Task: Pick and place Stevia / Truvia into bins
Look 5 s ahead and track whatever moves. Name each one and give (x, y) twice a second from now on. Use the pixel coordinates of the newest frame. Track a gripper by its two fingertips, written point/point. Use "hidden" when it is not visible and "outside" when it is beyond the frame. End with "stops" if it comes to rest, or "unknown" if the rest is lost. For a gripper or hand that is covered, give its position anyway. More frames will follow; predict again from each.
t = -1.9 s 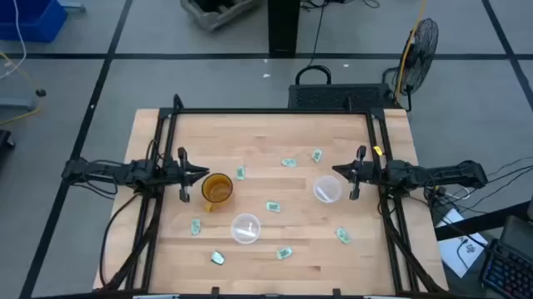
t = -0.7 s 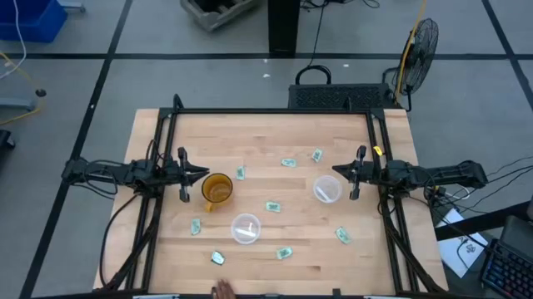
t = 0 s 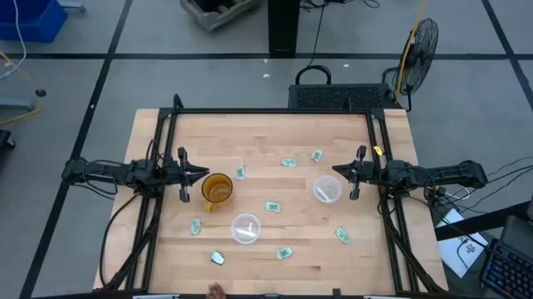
robot's left gripper: (209, 170)/(209, 173) (209, 170)/(209, 173) (209, 170)/(209, 173) (209, 170)/(209, 173) (209, 170)/(209, 172) (209, 170)/(209, 172) (209, 170)/(209, 172) (200, 152)/(201, 155) (210, 130)/(212, 133) (219, 126)/(225, 136) (221, 126)/(228, 136)
robot's right gripper: (332, 169)/(332, 169) (332, 169)/(332, 169) (332, 169)/(332, 169) (332, 169)/(332, 169) (332, 169)/(332, 169) (333, 167)/(333, 167) (334, 162)/(334, 162) (339, 152)/(341, 147) (315, 139)/(319, 132) (310, 153)/(312, 147) (312, 159)/(314, 154)

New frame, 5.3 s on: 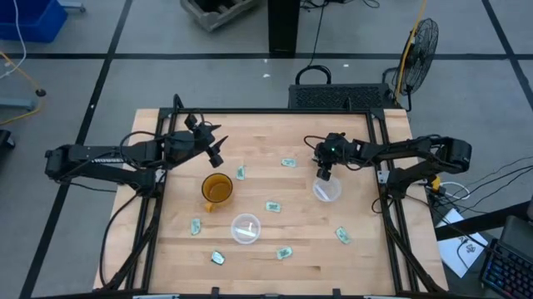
robot's right gripper: (312, 159)/(314, 154) (311, 151)/(313, 145) (314, 152)/(317, 148) (312, 157)/(315, 152) (312, 160)/(315, 155) (313, 160)/(316, 156) (315, 156)/(316, 156) (313, 156)/(313, 156) (326, 195)/(326, 195) (326, 189)/(326, 188) (327, 189)/(329, 186)

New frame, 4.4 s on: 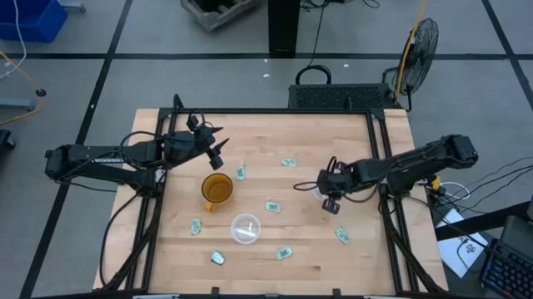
robot's left gripper: (223, 128)/(229, 138) (223, 128)/(229, 138) (225, 130)/(231, 140) (230, 137)/(235, 147) (239, 134)/(241, 144) (243, 156)/(242, 166) (242, 163)/(242, 172) (242, 162)/(242, 171) (239, 164)/(239, 171) stops
robot's right gripper: (327, 190)/(327, 190) (328, 189)/(330, 186) (324, 188)/(325, 183) (306, 161)/(308, 156) (306, 145)/(308, 140) (306, 154)/(308, 149) (304, 152)/(306, 147) (303, 150)/(305, 146) (302, 152)/(304, 147) stops

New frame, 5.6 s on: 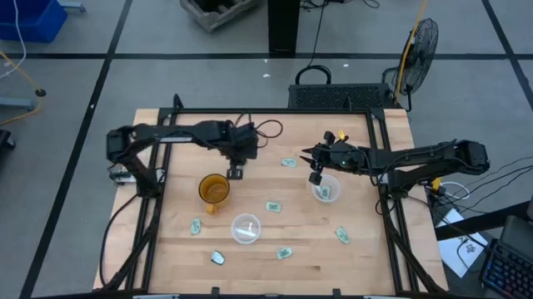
green sweetener packet: (288, 163) (288, 163) (288, 163) (288, 163) (288, 163) (288, 163) (288, 163) hidden hidden (319, 190) (320, 189)
robot's left gripper: (246, 162)/(246, 162) (252, 221)/(252, 222) (249, 221)/(249, 222) (249, 220)/(248, 223) (252, 203)/(249, 210) (251, 163)/(250, 170) (251, 157)/(251, 165) stops
robot's right gripper: (301, 155)/(302, 151) (301, 155)/(302, 151) (300, 155)/(302, 150) (300, 155)/(302, 150) (291, 160)/(294, 154) (285, 163)/(288, 155) (285, 164)/(288, 157) (288, 160)/(289, 158) (289, 158)/(290, 158) (314, 180)/(314, 180) (322, 186)/(322, 186)

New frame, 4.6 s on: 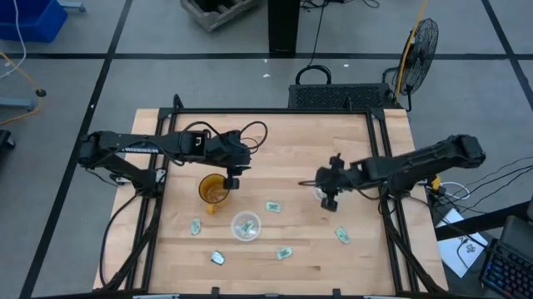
robot's left gripper: (251, 159)/(251, 166) (251, 159)/(251, 166) (251, 159)/(251, 166) (251, 159)/(251, 166) (242, 176)/(241, 184) (197, 201)/(199, 208) (190, 221)/(192, 227) (188, 217)/(190, 223) (191, 216)/(193, 222) (192, 218)/(194, 223) (194, 221)/(194, 221)
robot's right gripper: (318, 185)/(318, 185) (323, 186)/(323, 185) (322, 184)/(323, 183) (313, 184)/(314, 179) (295, 192)/(295, 186) (285, 203)/(284, 195) stops

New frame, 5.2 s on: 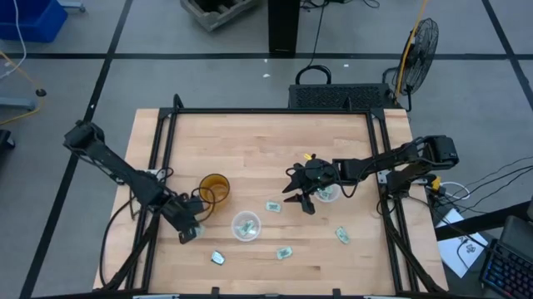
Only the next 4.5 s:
green sweetener packet: (199, 230) (222, 228) (242, 218) (246, 222) stops
robot's left gripper: (198, 227)/(198, 227) (224, 224)/(224, 224) (245, 212)/(245, 212) (244, 214)/(244, 215) (249, 212)/(248, 217) (253, 205)/(252, 210) stops

